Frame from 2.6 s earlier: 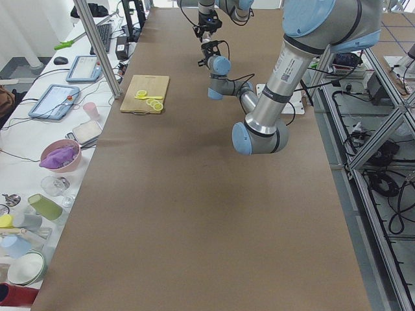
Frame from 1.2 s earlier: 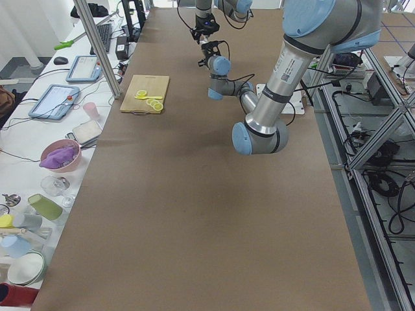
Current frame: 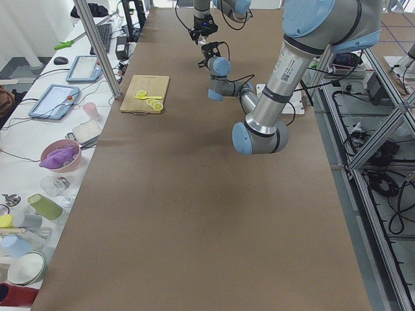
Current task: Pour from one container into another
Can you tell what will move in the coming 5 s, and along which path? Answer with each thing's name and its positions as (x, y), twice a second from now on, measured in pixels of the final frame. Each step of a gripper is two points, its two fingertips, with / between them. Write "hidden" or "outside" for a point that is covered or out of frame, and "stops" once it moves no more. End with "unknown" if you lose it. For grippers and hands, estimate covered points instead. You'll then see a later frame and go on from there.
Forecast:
small clear glass cup: (202, 40) (202, 40) (203, 37) (204, 35) (203, 31) (201, 26) (199, 22) (195, 18) (191, 15) (187, 11) (185, 12)
steel jigger: hidden hidden hidden hidden hidden hidden hidden hidden hidden (173, 84) (181, 92)
robot's left gripper: (205, 61)/(208, 60) (205, 62)/(208, 61) (205, 61)/(208, 60) (205, 61)/(209, 60) (205, 62)/(209, 61) (205, 63)/(208, 62) (201, 65)/(204, 63) (193, 73)/(196, 71) (180, 82)/(183, 81) (172, 88)/(175, 86) (178, 93)/(180, 91)
robot's right gripper: (206, 44)/(198, 46) (206, 43)/(198, 46) (206, 43)/(199, 45) (208, 42)/(201, 45) (207, 37)/(199, 40) (205, 33)/(197, 35) (203, 28)/(195, 30) (199, 22)/(191, 22) (198, 20)/(190, 20) (192, 18)/(184, 18) (188, 17)/(180, 17)

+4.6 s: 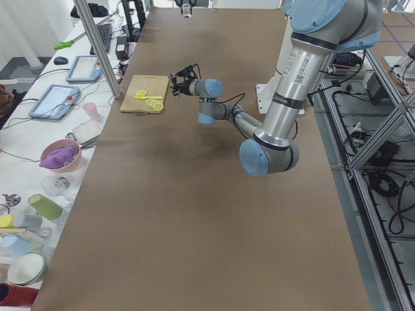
small clear glass cup: (187, 11) (185, 12) (184, 13) (182, 14) (185, 16) (189, 19) (190, 20) (190, 20) stops
steel jigger: (173, 84) (182, 93) (191, 101) (200, 110) (201, 120) (201, 131) (202, 137) (203, 139) (205, 140) stops
robot's left gripper: (172, 89)/(174, 87) (179, 94)/(182, 92) (193, 105)/(195, 103) (195, 115)/(197, 113) (195, 123)/(196, 121) (197, 134)/(198, 131) (196, 141)/(197, 138) (197, 142)/(198, 139) (200, 143)/(201, 140) stops
robot's right gripper: (191, 18)/(183, 18) (188, 17)/(180, 17) (185, 18)/(178, 19) (189, 22)/(182, 22) (195, 25)/(188, 25) (196, 27)/(189, 27) (196, 28)/(189, 28) (195, 28)/(189, 28) (194, 25)/(188, 26) stops

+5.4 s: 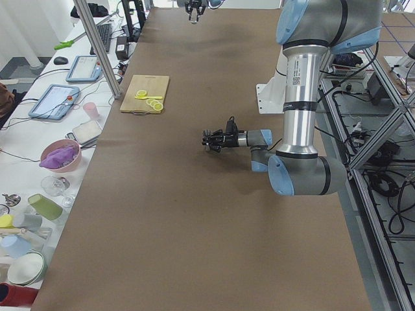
small clear glass cup: (194, 18) (195, 22) (196, 26) (197, 31) (196, 36) (195, 40) (195, 44) (195, 47) (195, 50) stops
robot's left gripper: (202, 143)/(203, 140) (202, 144)/(204, 139) (202, 145)/(204, 138) (204, 147)/(207, 134) (209, 146)/(213, 133) (217, 143)/(221, 130) (218, 132)/(224, 119) (208, 118)/(216, 106) (187, 112)/(197, 103) (176, 124)/(187, 116) (174, 144)/(187, 137)
robot's right gripper: (199, 25)/(192, 24) (200, 30)/(194, 28) (200, 35)/(194, 33) (200, 38)/(194, 37) (198, 42)/(193, 41) (198, 45)/(192, 43) (196, 49)/(191, 48) (197, 53)/(191, 51) (197, 56)/(192, 54) stops

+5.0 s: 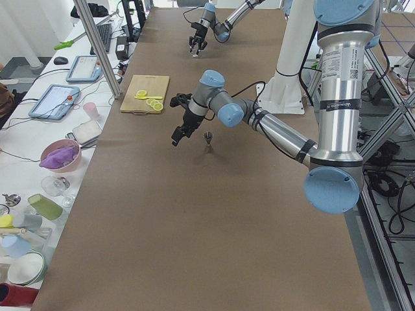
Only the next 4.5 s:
robot's left gripper: (174, 144)/(187, 136) (180, 160)/(192, 149) (176, 177)/(191, 165) (177, 189)/(192, 176) (179, 206)/(194, 190) (179, 225)/(192, 205) (180, 228)/(192, 207) (181, 229)/(192, 208) (182, 229)/(193, 207) (185, 233)/(194, 211)
robot's right gripper: (197, 57)/(192, 55) (197, 57)/(192, 55) (197, 57)/(192, 55) (199, 57)/(191, 54) (200, 55)/(190, 51) (195, 43)/(185, 39) (192, 19)/(183, 15) (196, 7)/(192, 3) (194, 5)/(195, 1) (195, 6)/(198, 1)

